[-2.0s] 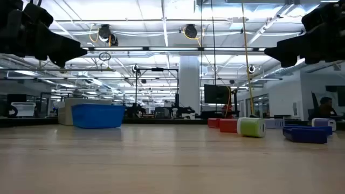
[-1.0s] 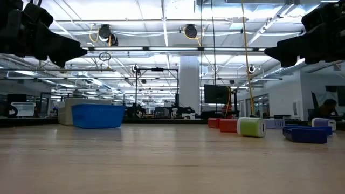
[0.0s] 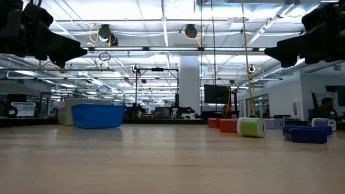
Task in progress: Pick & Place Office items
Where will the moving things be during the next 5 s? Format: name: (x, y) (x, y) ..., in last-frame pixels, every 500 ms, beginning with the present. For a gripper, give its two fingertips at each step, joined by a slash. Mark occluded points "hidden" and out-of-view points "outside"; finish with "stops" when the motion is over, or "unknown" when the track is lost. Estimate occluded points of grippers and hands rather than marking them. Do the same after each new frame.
robot's right gripper: (282, 59)/(270, 65) (282, 59)/(270, 65) (282, 59)/(270, 65) (282, 59)/(270, 65) (281, 23)/(269, 39) (286, 7)/(271, 25) (260, 12)/(253, 31) (289, 71)/(296, 73) (314, 104)/(329, 101) (313, 117)/(331, 114) (306, 124)/(322, 122)

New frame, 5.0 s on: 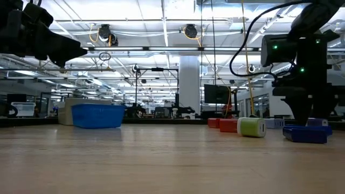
purple and white USB charger: (318, 124) (316, 124) (316, 124) (316, 124) (316, 124) (314, 124) (294, 121) (220, 63) (218, 33) (209, 14) (192, 16)
robot's left gripper: (87, 52)/(80, 46) (87, 52)/(80, 46) (87, 52)/(80, 46) (87, 52)/(80, 46) (87, 52)/(80, 46) (87, 52)/(80, 46) (87, 52)/(80, 46) (87, 52)/(80, 46) (87, 52)/(80, 46) (87, 52)/(80, 46) (87, 37)/(81, 29)
robot's right gripper: (306, 124)/(322, 122) (307, 125)/(322, 123) (314, 125)/(331, 122) (313, 125)/(331, 122) (317, 125)/(330, 123) (314, 125)/(323, 123) (293, 119)/(299, 120) (217, 60)/(218, 63) (211, 18)/(208, 23) (210, 10)/(205, 17) (187, 21)/(183, 30)

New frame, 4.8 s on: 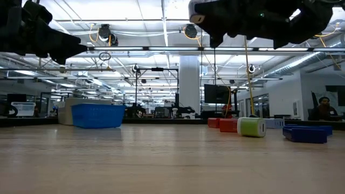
purple and white USB charger: (198, 11) (183, 24) (178, 34) (180, 24) (182, 14) (182, 10) (182, 8) (182, 8) (181, 10) stops
robot's left gripper: (87, 48)/(81, 41) (91, 42)/(89, 33) (103, 63)/(107, 55) (135, 60)/(140, 52) (169, 62)/(173, 64) (177, 35)/(178, 30) (170, 22)/(173, 30) (175, 11)/(176, 18) (175, 13)/(178, 17) (166, 12)/(169, 20) (165, 5)/(169, 17)
robot's right gripper: (195, 9)/(191, 18) (179, 25)/(177, 33) (176, 34)/(175, 39) (175, 33)/(174, 39) (180, 8)/(176, 17) (181, 11)/(177, 22) (182, 1)/(177, 13) (181, 5)/(177, 17) (181, 6)/(176, 18) stops

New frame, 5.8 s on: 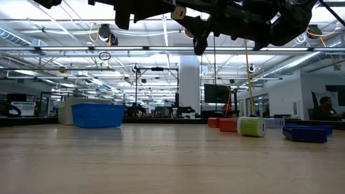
robot's left gripper: outside/(174, 7) outside/(175, 9) outside/(173, 7) outside/(171, 2) outside/(173, 3) outside/(175, 3) outside/(175, 3) outside/(175, 3) outside/(176, 4) outside/(176, 6) (174, 0)/(176, 7)
robot's right gripper: (177, 2)/(174, 14) outside/(171, 4) outside/(171, 9) stops

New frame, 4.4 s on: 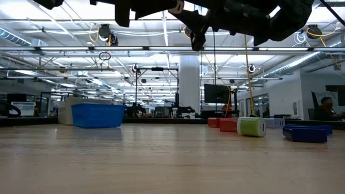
purple and white USB charger: (175, 3) (175, 4) (171, 8) (167, 9) (164, 6) (140, 28) (112, 55) (89, 77) hidden hidden hidden
robot's left gripper: outside/(176, 5) (174, 1)/(176, 7) (168, 2)/(171, 9) (165, 3)/(167, 8) (163, 9)/(160, 4) (132, 17)/(130, 12) (90, 54)/(96, 52) (82, 85)/(90, 83) (74, 104)/(83, 103) (73, 104)/(84, 104) (102, 71)/(108, 62)
robot's right gripper: outside/(171, 7) outside/(171, 8) outside/(170, 19) (187, 9)/(181, 31) outside/(200, 21) outside/(209, 10) outside/(210, 10) outside/(210, 9) outside/(210, 9) outside/(210, 9) outside

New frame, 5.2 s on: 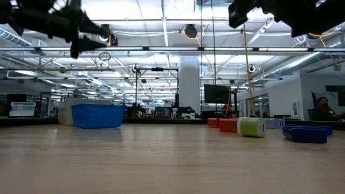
red wall charger: hidden hidden hidden hidden hidden hidden (309, 76) (229, 45) (179, 37) (159, 24) (148, 8)
robot's left gripper: (106, 45)/(108, 34) (101, 10)/outside (106, 27)/(104, 19) (111, 29)/(110, 20) (115, 33)/(114, 25) (115, 31)/(115, 22) (115, 31)/(115, 23) (115, 32)/(115, 23) (116, 31)/(114, 23) (115, 26)/(111, 17) (126, 29)/(122, 20)
robot's right gripper: outside outside outside outside outside outside outside/(333, 99) (223, 30)/(216, 35) (183, 53)/(184, 54) (163, 16)/(162, 23) (147, 17)/(146, 24)

